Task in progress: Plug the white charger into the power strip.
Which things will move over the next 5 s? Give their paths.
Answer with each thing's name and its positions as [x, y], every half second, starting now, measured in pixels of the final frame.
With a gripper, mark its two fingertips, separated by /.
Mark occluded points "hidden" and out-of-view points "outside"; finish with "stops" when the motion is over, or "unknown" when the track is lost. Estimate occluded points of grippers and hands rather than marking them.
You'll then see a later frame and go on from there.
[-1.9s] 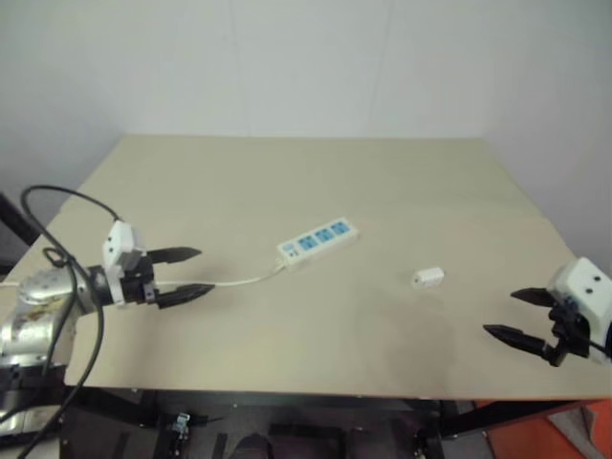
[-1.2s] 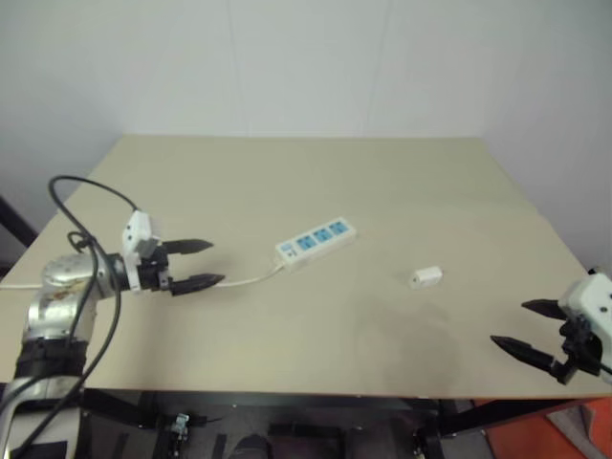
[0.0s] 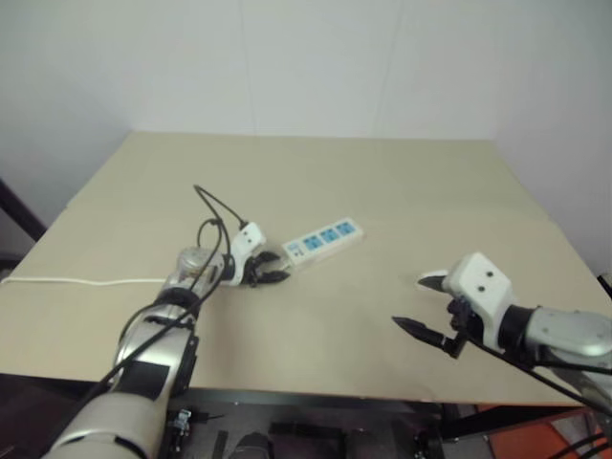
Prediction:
white power strip with blue sockets: [323, 243] [317, 255] [311, 272] [310, 280] [311, 280] [312, 282] [317, 289] [318, 296] [319, 302] stops
left gripper: [281, 257]/[291, 274] [274, 272]/[278, 281] [266, 288]/[269, 300] [268, 278]/[273, 304] [276, 270]/[284, 303] [284, 273]/[295, 305] [287, 277]/[297, 307] [288, 282]/[296, 312] [288, 286]/[295, 318] stops
right gripper: [417, 281]/[391, 317] [410, 290]/[386, 326] [404, 294]/[381, 328] [402, 294]/[380, 328] [404, 297]/[380, 331] [405, 300]/[381, 333] [412, 284]/[391, 319] [412, 276]/[405, 311] [410, 272]/[420, 305] [409, 270]/[422, 300] [408, 273]/[415, 294]

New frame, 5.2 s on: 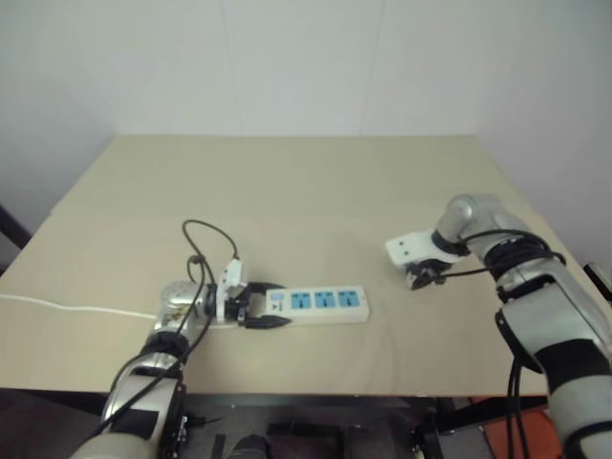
white charger: [420, 276] [366, 269] [301, 269] [302, 282] [301, 281] [300, 281] [302, 288] [301, 291] [296, 291] [297, 294] [300, 299]
right gripper: [407, 274]/[412, 290] [353, 261]/[354, 275] [290, 254]/[287, 265] [292, 269]/[289, 280] [290, 268]/[287, 278] [289, 268]/[286, 278] [293, 274]/[289, 285] [291, 278]/[288, 291] [287, 279]/[283, 292] [286, 280]/[283, 297] [290, 278]/[284, 311]

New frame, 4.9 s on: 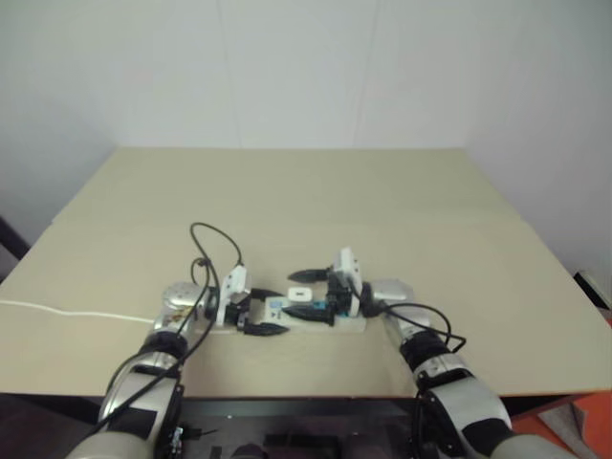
right gripper: [287, 277]/[281, 310] [300, 279]/[295, 315] [304, 279]/[298, 315] [303, 277]/[297, 313] [301, 271]/[295, 308] [299, 281]/[293, 297] [298, 281]/[292, 297] [297, 281]/[291, 297] [295, 281]/[290, 296] [293, 282]/[288, 297] [294, 282]/[288, 304]

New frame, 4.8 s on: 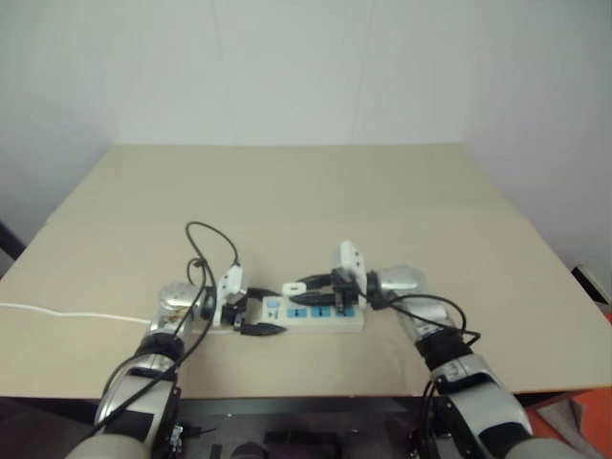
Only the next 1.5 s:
left gripper: [282, 296]/[287, 329] [282, 296]/[288, 330] [265, 284]/[268, 320] [238, 273]/[236, 309]
right gripper: [294, 282]/[288, 298] [295, 282]/[289, 313] [301, 282]/[295, 317] [318, 281]/[314, 318]

